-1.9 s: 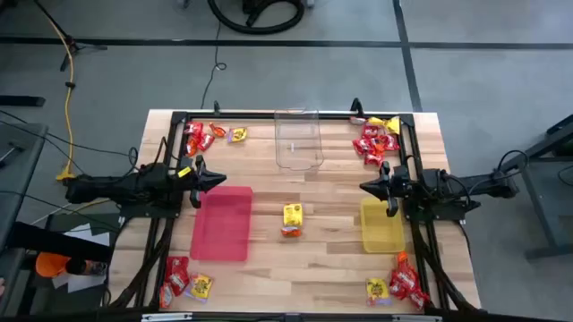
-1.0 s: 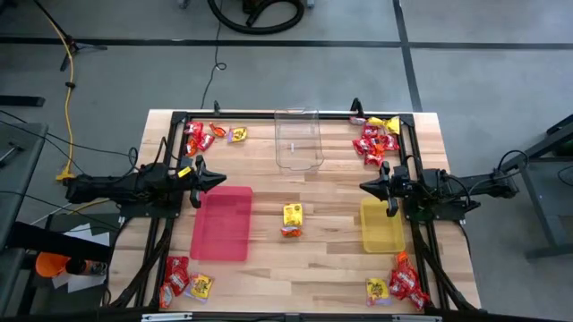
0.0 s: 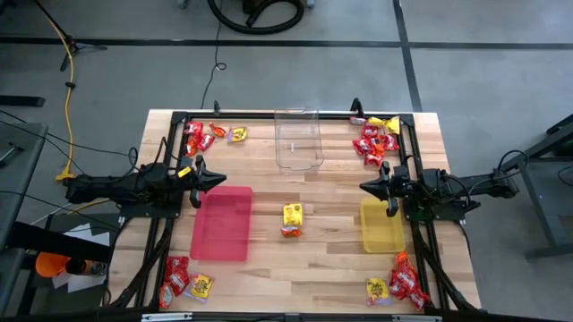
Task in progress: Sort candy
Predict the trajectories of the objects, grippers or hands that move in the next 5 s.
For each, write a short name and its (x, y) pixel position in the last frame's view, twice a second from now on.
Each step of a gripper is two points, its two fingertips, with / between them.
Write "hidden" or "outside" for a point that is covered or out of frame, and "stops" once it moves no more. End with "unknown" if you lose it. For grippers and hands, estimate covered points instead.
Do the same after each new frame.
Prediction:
small red candy packet: (373, 157) (373, 157) (373, 157) (373, 157) (373, 157) (373, 157) (373, 157) (373, 157) (367, 152) (359, 145) (342, 146)
robot's right gripper: (360, 186)/(360, 186) (360, 186)/(360, 186) (360, 186)/(360, 186) (360, 186)/(360, 186) (360, 186)/(360, 186) (390, 137)/(390, 137) (370, 142)/(376, 143) (371, 159)/(380, 156) (368, 163)/(376, 159) (366, 159)/(366, 158) (326, 136)/(326, 136)

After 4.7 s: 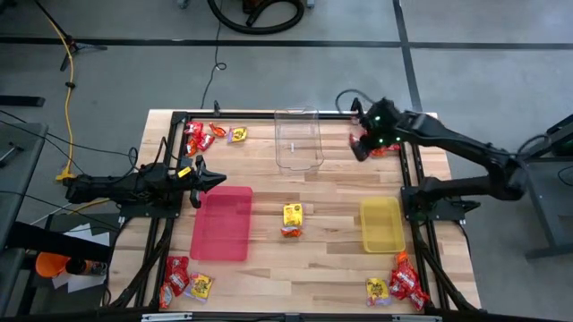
small red candy packet: (355, 142) (334, 148) (312, 154) (295, 158) stops
red candy packet: (406, 277) (406, 277) (406, 277) (406, 277) (406, 277) (406, 277) (399, 271) (381, 256) (364, 241) (337, 201) (303, 144)
robot's right gripper: (354, 143)/(354, 143) (309, 136)/(309, 136) (298, 140)/(303, 133) (317, 155)/(321, 145) (362, 233)/(367, 225) (403, 282)/(413, 274) (400, 283)/(410, 275) (406, 281)/(407, 281) (382, 264)/(382, 263) (309, 174)/(309, 174) (296, 139)/(297, 138)

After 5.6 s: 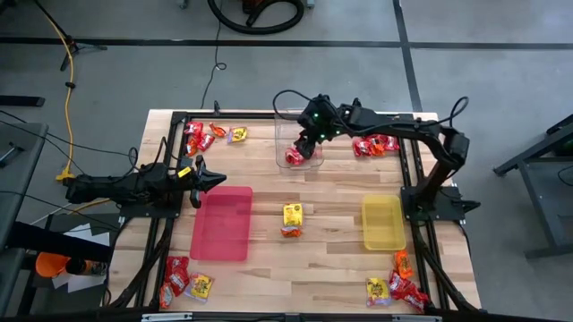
small red candy packet: (205, 142) (205, 142) (205, 142) (205, 142) (205, 142) (205, 142) hidden (235, 130) (268, 132) (284, 144) (292, 155)
robot's left gripper: (226, 178)/(226, 178) (226, 178)/(226, 178) (208, 148)/(208, 149) (210, 133)/(217, 137) (198, 143)/(208, 143) (197, 144)/(207, 147) (201, 145)/(207, 147) (225, 134)/(225, 134) (273, 133)/(273, 133) (293, 134)/(296, 136) (286, 148)/(290, 155)
robot's right gripper: (295, 144)/(300, 135) (321, 151)/(325, 141) (328, 165)/(333, 159) (327, 153)/(333, 147) (329, 163)/(334, 157) (329, 166)/(334, 160) (329, 166)/(334, 160) (327, 162)/(332, 155) (327, 128)/(332, 120) stops

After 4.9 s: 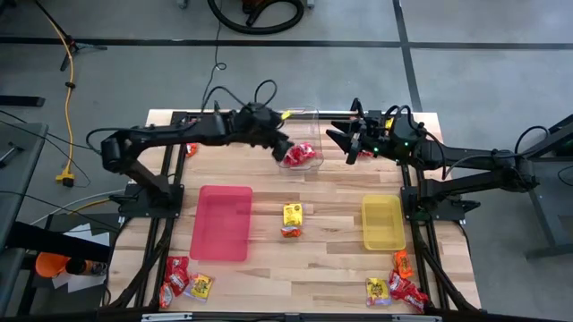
red candy packet: (178, 281) (178, 281) (178, 281) (178, 281) hidden hidden (184, 275) (245, 211) (268, 181) (279, 176) (296, 143)
robot's left gripper: (288, 141)/(293, 147) (269, 160)/(274, 168) (244, 203)/(245, 211) (178, 257)/(181, 267) (174, 272)/(176, 283) (175, 271)/(176, 276) (180, 274)/(180, 274) (246, 198)/(246, 198) (266, 178)/(266, 178) (277, 173)/(277, 173) (292, 131)/(292, 131)
robot's right gripper: (326, 131)/(331, 123) (324, 143)/(326, 134) (324, 157)/(323, 151) (320, 165)/(321, 160) (319, 172)/(321, 166) (320, 174)/(322, 168) (320, 174)/(322, 168) (320, 174)/(321, 168) (320, 172)/(319, 165) (320, 173)/(319, 166) (324, 169)/(322, 161)

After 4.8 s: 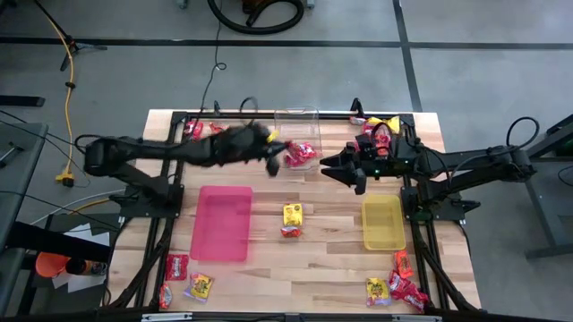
red candy packet: (293, 150) (300, 131) (293, 134) stops
small red candy packet: (362, 148) (362, 148) (362, 148) (362, 148) (362, 148) (362, 148) (362, 148) (361, 148) (354, 144) (326, 137) (310, 176)
robot's left gripper: (288, 143)/(288, 143) (295, 125)/(299, 129) (288, 130)/(295, 138) (287, 181)/(289, 192) (277, 180)/(278, 191) (252, 162)/(252, 175) (247, 144)/(250, 155) (245, 132)/(249, 141) (241, 130)/(245, 141) (238, 129)/(241, 141) (247, 136)/(251, 148)
robot's right gripper: (322, 171)/(320, 163) (325, 169)/(323, 160) (325, 168)/(323, 159) (327, 184)/(323, 175) (323, 176)/(325, 169) (353, 142)/(365, 140) (361, 147)/(372, 144) (360, 151)/(371, 149) (357, 146)/(358, 146) (327, 145)/(327, 145) (311, 186)/(311, 186)

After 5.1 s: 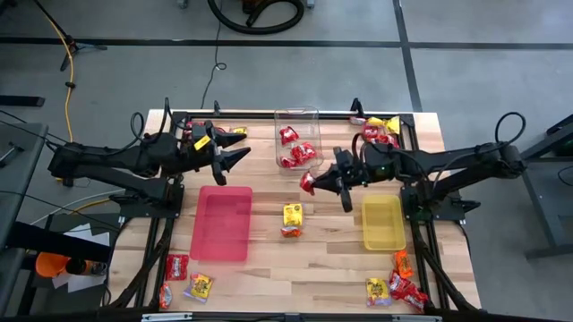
small red candy packet: (307, 183) (299, 139) (301, 143) (303, 147) stops
robot's left gripper: (247, 136)/(250, 147) (246, 135)/(250, 147) (246, 135)/(250, 147) (246, 129)/(250, 139) (202, 127)/(214, 130) (191, 135)/(203, 134) (189, 133)/(199, 131) (189, 137)/(199, 134) (199, 143)/(200, 143) (202, 130)/(202, 130) (196, 121)/(196, 121)
robot's right gripper: (310, 184)/(310, 184) (302, 136)/(302, 136) (299, 139)/(303, 136) (299, 131)/(305, 123) (318, 114)/(324, 104) (318, 118)/(324, 109) (318, 120)/(324, 111) stops

